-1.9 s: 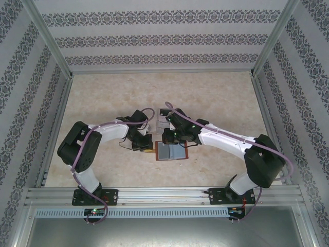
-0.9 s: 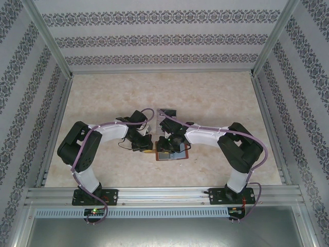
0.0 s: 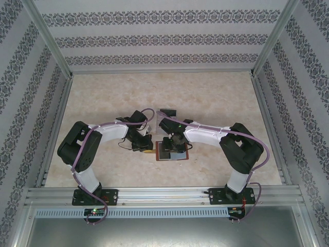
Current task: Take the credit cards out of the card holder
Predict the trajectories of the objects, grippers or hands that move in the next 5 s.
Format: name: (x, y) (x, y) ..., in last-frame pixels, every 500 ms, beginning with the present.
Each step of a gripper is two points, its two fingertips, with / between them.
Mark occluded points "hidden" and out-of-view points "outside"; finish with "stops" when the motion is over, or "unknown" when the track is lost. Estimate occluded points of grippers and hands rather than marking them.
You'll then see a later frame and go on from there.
robot's left gripper: (151, 151)/(152, 151) (151, 151)/(152, 151) (151, 151)/(152, 151) (151, 151)/(152, 151) (152, 149)/(153, 149) (158, 147)/(158, 147) (160, 150)/(160, 150) stops
robot's right gripper: (166, 151)/(174, 151) (170, 151)/(179, 151) (177, 152)/(186, 150) (179, 154)/(188, 153) (179, 150)/(187, 149) (174, 147)/(178, 147) (166, 148)/(169, 148) (166, 149)/(169, 149) (166, 148)/(170, 149) (168, 149)/(173, 149) (170, 148)/(174, 149)

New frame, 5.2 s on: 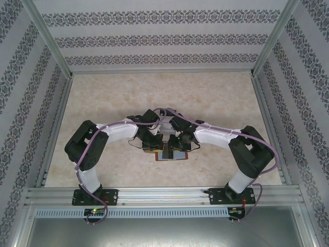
black credit card: (168, 151) (168, 151) (168, 151) (168, 151) (168, 150) (171, 149) (175, 149) (175, 149) (174, 150) (176, 147) (174, 132)
robot's left gripper: (162, 151)/(162, 151) (162, 152)/(162, 152) (162, 152)/(162, 152) (162, 152)/(162, 152) (162, 152)/(162, 152) (162, 152)/(162, 152) (162, 152)/(162, 152) (162, 152)/(162, 152) (162, 152)/(162, 152) (162, 147)/(162, 147) (154, 144)/(154, 144)
robot's right gripper: (170, 149)/(175, 149) (169, 149)/(174, 149) (170, 149)/(174, 150) (169, 148)/(172, 148) (171, 147)/(171, 147) (177, 146)/(177, 146) (179, 146)/(179, 146) (177, 145)/(177, 145) (175, 147)/(176, 147) (177, 145)/(178, 145) (174, 131)/(174, 131)

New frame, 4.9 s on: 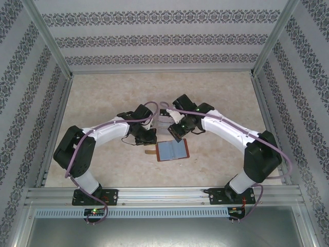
black credit card: (175, 134) (172, 122) (168, 114) stops
robot's left gripper: (155, 144)/(155, 144) (147, 146)/(147, 146) (145, 147)/(145, 147) (145, 147)/(145, 147) (145, 147)/(145, 147) (145, 147)/(145, 147) (145, 147)/(145, 147) (141, 148)/(142, 147) (124, 142)/(141, 139) (106, 127)/(124, 125) (87, 126)/(105, 123)
robot's right gripper: (175, 133)/(175, 132) (172, 121)/(172, 121) (168, 111)/(168, 111) (170, 111)/(170, 111) (170, 112)/(170, 112) (168, 110)/(168, 110) (168, 114)/(168, 113) (169, 110)/(170, 105) (175, 114)/(180, 101) (195, 120)/(209, 109) (212, 115)/(229, 114)

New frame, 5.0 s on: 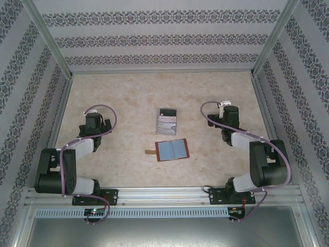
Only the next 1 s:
robot's left gripper: (87, 126)/(105, 122) (90, 116)/(107, 112) (96, 118)/(113, 117)

